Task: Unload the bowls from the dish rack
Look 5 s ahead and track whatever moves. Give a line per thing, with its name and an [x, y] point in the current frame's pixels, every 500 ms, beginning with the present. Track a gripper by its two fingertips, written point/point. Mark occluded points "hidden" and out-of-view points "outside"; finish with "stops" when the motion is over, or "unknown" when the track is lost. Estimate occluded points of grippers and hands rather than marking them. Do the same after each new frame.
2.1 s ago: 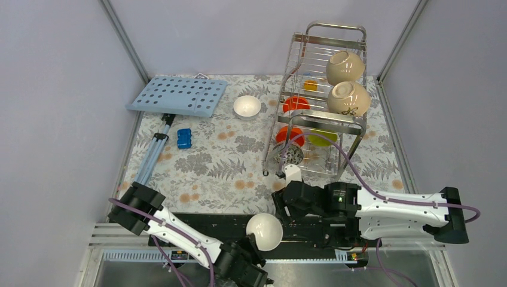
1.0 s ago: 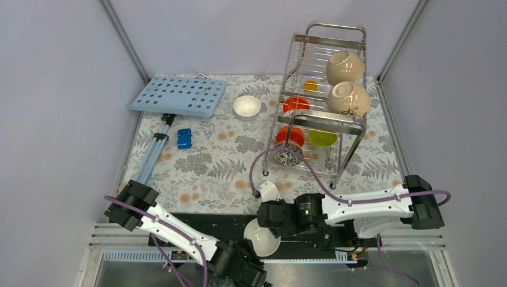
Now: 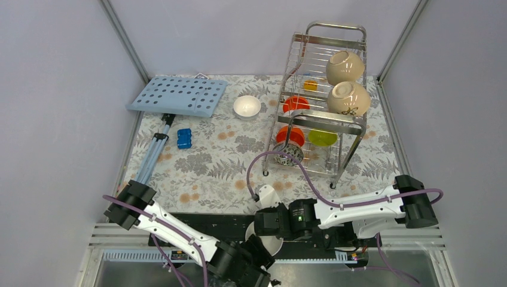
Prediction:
white bowl: [264, 238] [271, 227] [278, 218] [274, 213] [268, 208] [264, 205] [264, 205] [264, 205] [264, 203] [258, 191] [253, 179]
robot's left gripper: [259, 239]/[249, 249] [264, 221]/[259, 247] [257, 211]/[267, 240] [245, 195]/[266, 198] [237, 205]/[261, 201] [240, 203]/[251, 202] [246, 203]/[250, 202] [249, 204]/[249, 204] [249, 204]/[249, 204] [247, 199]/[247, 199] [238, 182]/[238, 182]
robot's right gripper: [277, 225]/[277, 225] [282, 215]/[282, 215] [294, 209]/[295, 209] [294, 207]/[294, 207] [288, 207]/[288, 207] [282, 204]/[282, 204] [281, 204]/[281, 204] [282, 204]/[282, 204] [280, 203]/[286, 203] [269, 204]/[291, 203] [272, 210]/[289, 204]

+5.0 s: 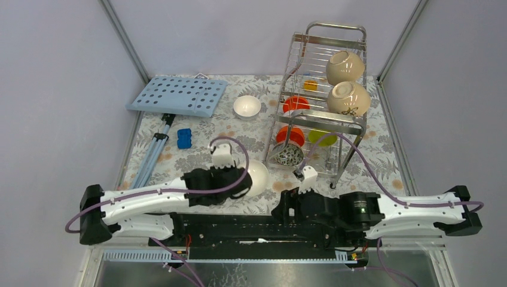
white bowl: [253, 178] [249, 143] [249, 112] [248, 98] [248, 101] stops
robot's left gripper: [236, 177]/[236, 177] [225, 129]/[225, 129] [237, 105]/[237, 105] [236, 103]/[236, 103] [236, 108]/[236, 108] [236, 108]/[236, 108] [236, 108]/[236, 108] [234, 109]/[239, 106] [231, 106]/[238, 102] stops
robot's right gripper: [272, 212]/[289, 204] [263, 228]/[276, 213] [263, 225]/[277, 212] [266, 218]/[281, 209] [268, 218]/[283, 209] stops

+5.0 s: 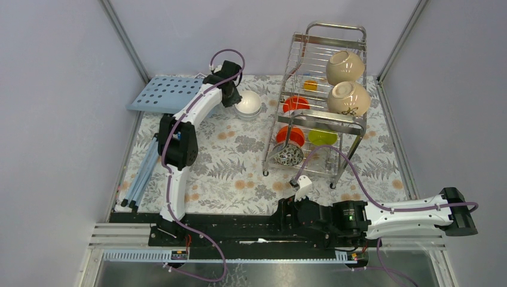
robot's left gripper: [232, 105]/[236, 103] [234, 105]/[234, 105] [235, 106]/[235, 106] [235, 106]/[235, 106] [236, 106]/[236, 106] [236, 107]/[236, 107] [231, 109]/[243, 104] [225, 106]/[242, 98] [242, 135]/[248, 133] [246, 129]/[250, 128] [239, 136]/[248, 132]

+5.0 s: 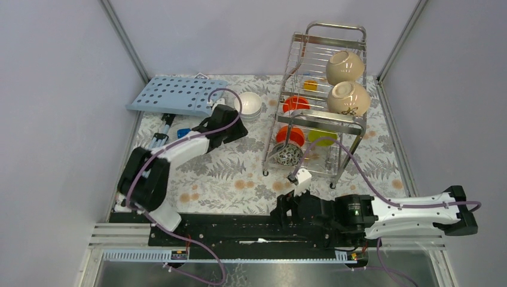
robot's left gripper: [237, 136]/[247, 131] [224, 136]/[240, 130] [219, 140]/[236, 134] [221, 144]/[237, 138] [220, 148]/[237, 142] [218, 149]/[235, 144] [219, 150]/[236, 145] [220, 151]/[237, 146] [221, 151]/[237, 146] [222, 151]/[238, 146] [228, 111]/[246, 107]
robot's right gripper: [271, 213]/[287, 202] [241, 182]/[258, 161] [288, 70]/[324, 57] [350, 54]/[388, 52] [309, 49]/[351, 44] [365, 51]/[394, 64] [377, 86]/[395, 104] [363, 99]/[375, 117] [362, 93]/[370, 111] [359, 91]/[369, 109] [374, 87]/[394, 101]

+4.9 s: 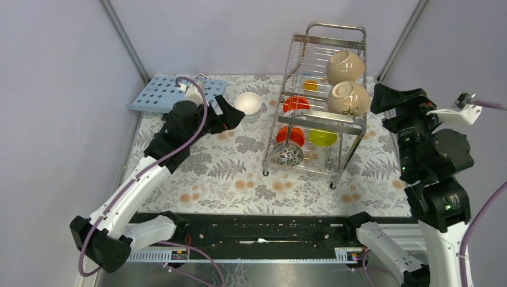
metal dish rack: [319, 105] [319, 105] [319, 105] [319, 105] [319, 104] [313, 101] [304, 98] stops
beige bowl with flower motif: [349, 99] [349, 99] [349, 99] [349, 99] [347, 99] [338, 96] [324, 93] stops
plain beige bowl: [345, 68] [345, 68] [345, 68] [345, 68] [345, 68] [339, 66] [331, 63] stops
black-and-white patterned bowl: [288, 154] [288, 154] [288, 154] [288, 154] [287, 153] [281, 148] [270, 141] stops
orange bowl: [290, 137] [290, 137] [290, 137] [290, 137] [289, 137] [285, 133] [277, 127] stops
lime green bowl: [322, 136] [322, 136] [322, 136] [322, 136] [322, 136] [316, 134] [308, 132] stops
robot's left gripper: [226, 118]/[244, 113] [256, 106]/[273, 110] [252, 144]/[267, 159] [273, 142]/[290, 158] [282, 141]/[288, 145] [274, 136]/[279, 139] [256, 127]/[260, 129] [243, 125]/[260, 131] [236, 128]/[257, 135] [229, 130]/[251, 136] [242, 85]/[263, 91]
robot's right gripper: [377, 83]/[397, 98] [369, 107]/[390, 117] [360, 123]/[382, 132] [360, 128]/[382, 136] [358, 131]/[380, 139] [358, 135]/[380, 142] [354, 104]/[375, 114] [347, 60]/[367, 74] [372, 54]/[378, 74] [353, 85]/[351, 99] [346, 91]/[344, 105]

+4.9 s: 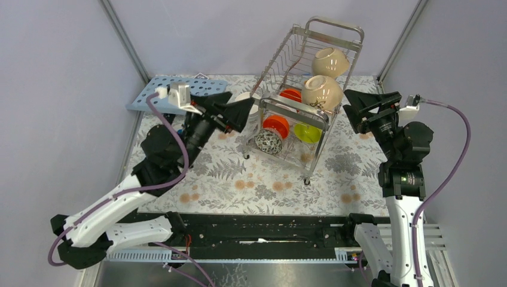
beige bowl with flower motif: [322, 94] [322, 94] [322, 93] [321, 92] [320, 91] [318, 89] [317, 88] [315, 86] [313, 79] [315, 68] [318, 61]
robot's left gripper: [234, 93]/[255, 98] [293, 77]/[313, 85] [292, 67]/[310, 71] [301, 70]/[314, 72] [304, 72]/[314, 74] [306, 72]/[314, 74] [305, 70]/[313, 72] [300, 69]/[309, 71] [291, 67]/[303, 69] [279, 61]/[296, 63] [235, 71]/[251, 71]
robot's right gripper: [346, 90]/[345, 104] [344, 91]/[342, 103] [340, 90]/[337, 101] [338, 90]/[335, 97] [336, 88]/[333, 94] [333, 84]/[330, 89] [327, 81]/[325, 84] [323, 78]/[323, 78] [319, 71]/[319, 71] [324, 57]/[324, 57] [322, 56]/[322, 56]

